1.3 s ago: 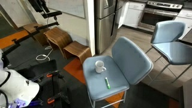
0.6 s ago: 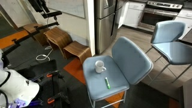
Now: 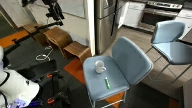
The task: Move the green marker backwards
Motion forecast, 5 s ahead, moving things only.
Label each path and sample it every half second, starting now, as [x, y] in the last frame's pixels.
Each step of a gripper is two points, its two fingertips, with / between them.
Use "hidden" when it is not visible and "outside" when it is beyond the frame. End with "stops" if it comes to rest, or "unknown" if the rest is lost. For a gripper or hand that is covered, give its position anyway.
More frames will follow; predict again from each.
green marker: [107, 83] [107, 83] [107, 83] [107, 83] [107, 83] [107, 83] [107, 83] [107, 83] [108, 83] [110, 83] [112, 81]
gripper: [63, 25]/[64, 19] [79, 44]/[80, 36] [85, 59]/[90, 51] [86, 72]/[93, 66] [89, 76]/[96, 70] [90, 78]/[97, 72] [95, 80]/[103, 75] [101, 82]/[109, 78] [104, 83]/[110, 80] [109, 84]/[111, 83] [111, 82]/[113, 81]

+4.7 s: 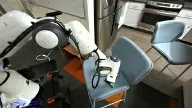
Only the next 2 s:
green marker: [111, 83] [113, 80] [116, 79] [119, 79] [121, 77]
gripper: [110, 84]/[111, 83] [113, 81]/[114, 80] [116, 80]/[117, 79] [117, 81]/[119, 78] [117, 82]/[122, 76]

